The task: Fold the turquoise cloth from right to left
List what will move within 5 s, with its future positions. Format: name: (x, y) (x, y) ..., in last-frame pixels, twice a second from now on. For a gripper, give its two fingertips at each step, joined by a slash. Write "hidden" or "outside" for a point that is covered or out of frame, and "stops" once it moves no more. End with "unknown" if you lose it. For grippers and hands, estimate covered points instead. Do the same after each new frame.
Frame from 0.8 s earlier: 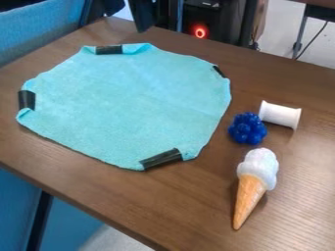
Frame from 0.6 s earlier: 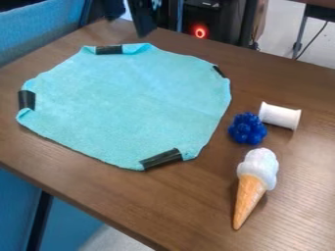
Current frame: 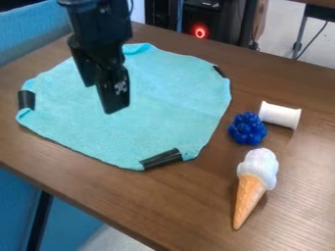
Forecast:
turquoise cloth: (126, 103) (126, 103) (126, 103) (126, 103) (126, 103) (126, 103) (126, 103) (126, 103) (126, 103) (125, 103) (115, 103)
black robot gripper: (116, 111)/(93, 84) (116, 85)/(96, 65) (33, 63)/(50, 47) (28, 49)/(64, 35) (92, 39)/(132, 28) (161, 50)/(196, 41) (189, 69)/(222, 61) (195, 78)/(223, 71) (200, 84)/(219, 78) (196, 76)/(205, 70) (157, 48)/(166, 42)

